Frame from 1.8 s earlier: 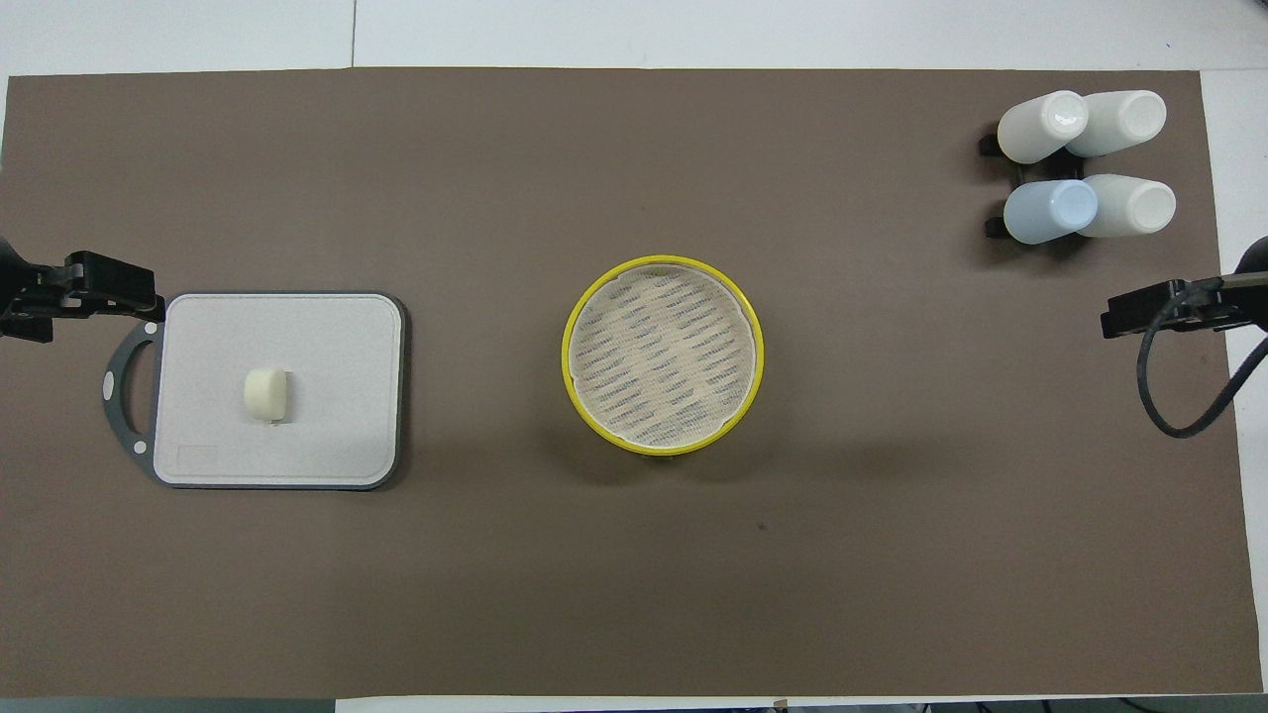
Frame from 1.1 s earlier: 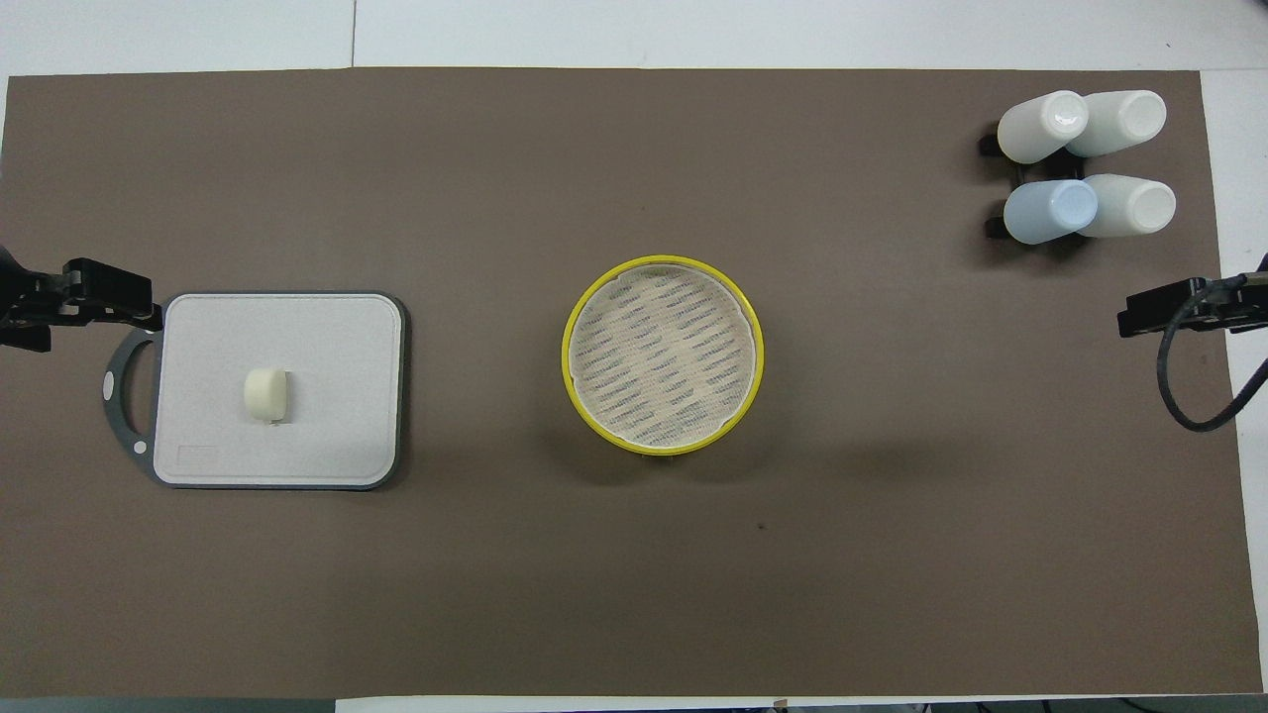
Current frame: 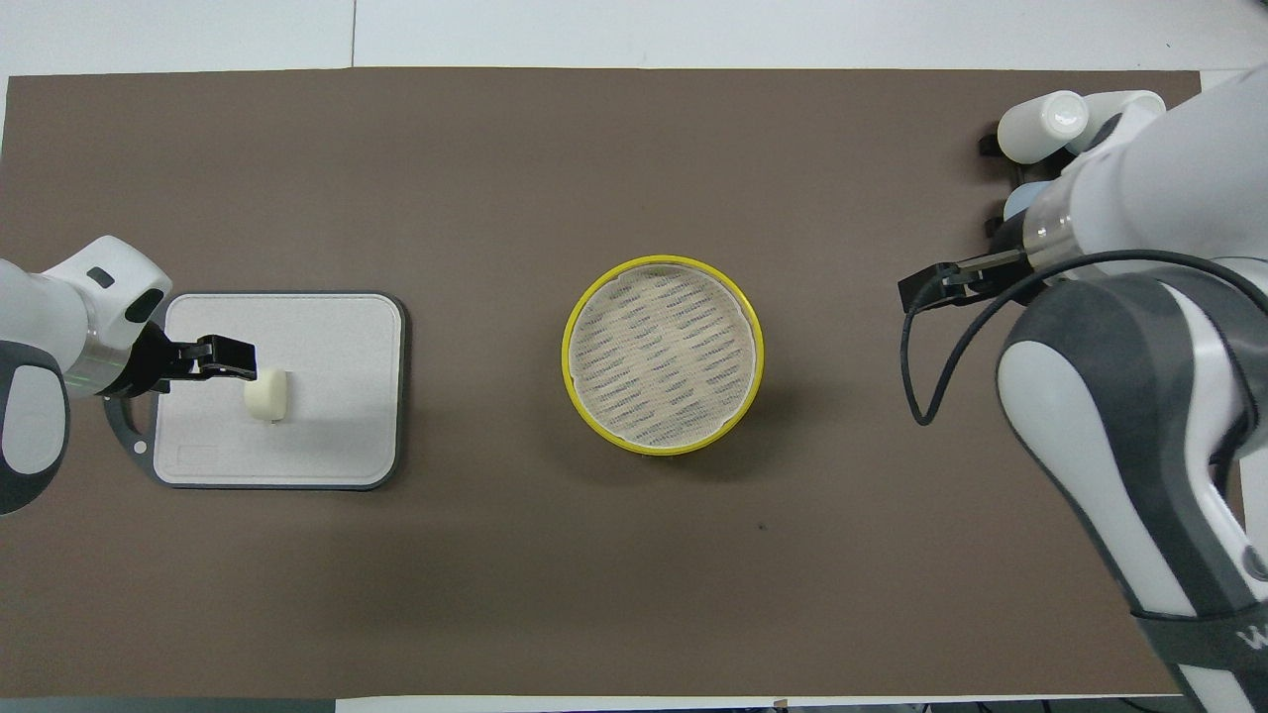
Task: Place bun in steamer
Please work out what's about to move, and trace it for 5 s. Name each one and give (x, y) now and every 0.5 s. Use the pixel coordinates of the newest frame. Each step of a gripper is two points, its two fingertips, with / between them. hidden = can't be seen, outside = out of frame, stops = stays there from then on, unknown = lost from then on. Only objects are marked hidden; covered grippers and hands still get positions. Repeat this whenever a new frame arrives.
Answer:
small white bun: (267, 394) (267, 394) (267, 394) (267, 394) (267, 394) (267, 394) (262, 388) (242, 364) (275, 333) (456, 319) hidden
woven steamer lid with yellow rim: (662, 355) (662, 355) (662, 355) (662, 355) (662, 355) (662, 355) (665, 351) (713, 306) (798, 250) hidden hidden
robot's left gripper: (252, 375)/(172, 387) (283, 385)/(209, 392) (294, 386)/(223, 393) (298, 388)/(239, 393) (290, 388)/(248, 392) (286, 388)/(252, 391) (268, 368)/(235, 371) (261, 352)/(227, 356) (307, 318)/(271, 324) (488, 306)/(451, 318) (660, 340)/(625, 355)
robot's right gripper: (951, 283)/(863, 301) (784, 294)/(699, 306) (696, 312)/(613, 318) (640, 347)/(559, 350) (603, 361)/(524, 360) (591, 352)/(534, 350) (569, 351)/(563, 351) (615, 304)/(608, 304) (710, 252)/(702, 253) (785, 223)/(777, 224) (860, 203)/(851, 204)

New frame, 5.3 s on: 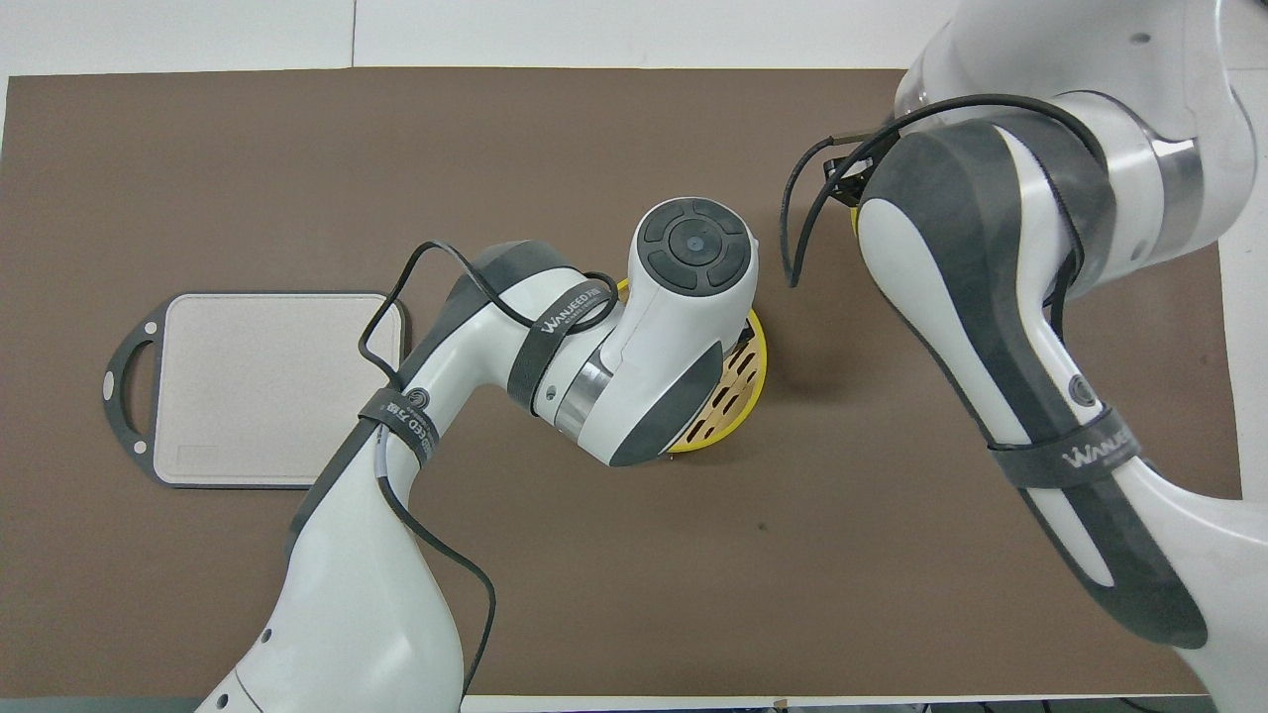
woven steamer lid with yellow rim: (981, 194) (1003, 202) (1005, 213) (1005, 212) (1003, 197) (869, 262) (701, 343) (678, 337) stops
robot's left gripper: (701, 364)/(669, 377) (687, 354)/(657, 368) (692, 358)/(657, 373) (692, 338)/(626, 369) (548, 245)/(473, 297) (256, 230)/(161, 275) (168, 287)/(68, 320) (150, 296)/(47, 323) (123, 317)/(18, 338) (117, 324)/(12, 343) (128, 324)/(18, 337)
robot's right gripper: (882, 203)/(874, 204) (904, 212)/(896, 213) (899, 219)/(892, 220) (899, 211)/(891, 212) (887, 211)/(880, 213) (710, 271)/(702, 271) (601, 338)/(594, 337) (578, 331)/(571, 330) (588, 336)/(581, 336) stops

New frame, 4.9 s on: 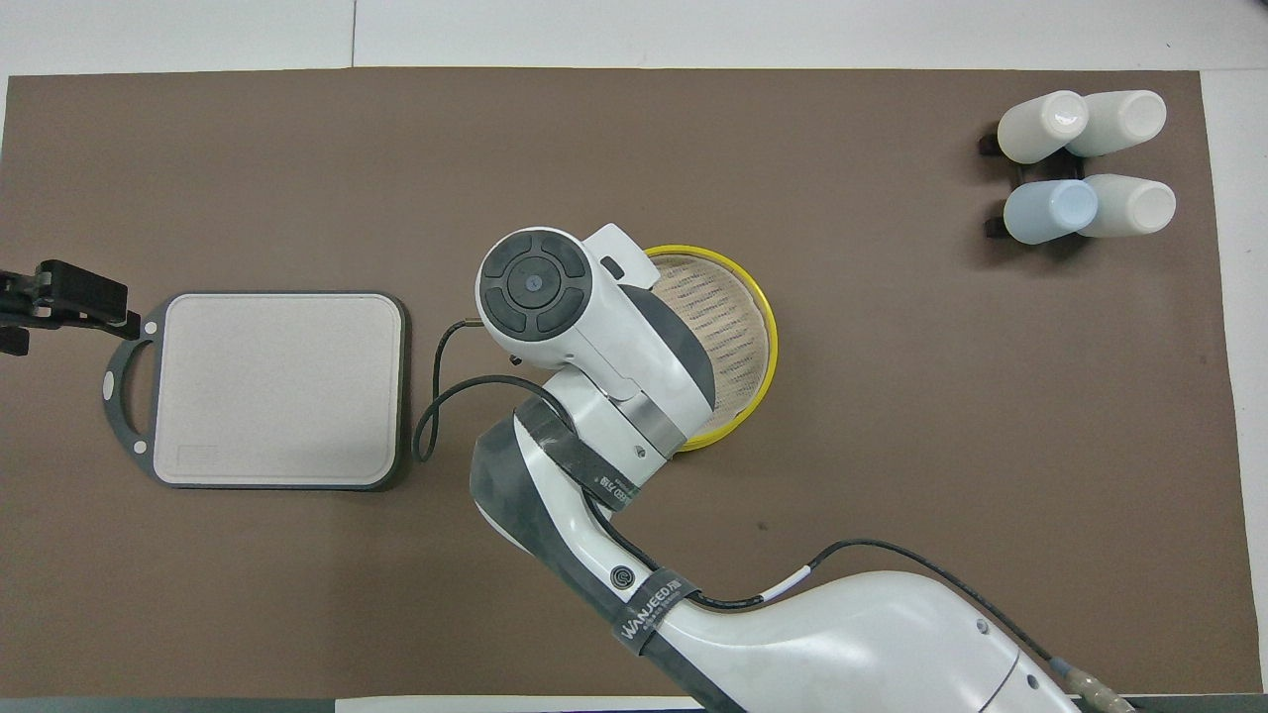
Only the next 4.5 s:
robot's right gripper: (583, 342)/(576, 341) (582, 345)/(575, 345) (593, 348)/(572, 347) (665, 307)/(582, 302) (924, 232)/(828, 247) (1111, 269)/(1010, 281) (1164, 273)/(1063, 282) (1165, 280)/(1065, 288) (1153, 289)/(1054, 296) (1153, 289)/(1055, 296)

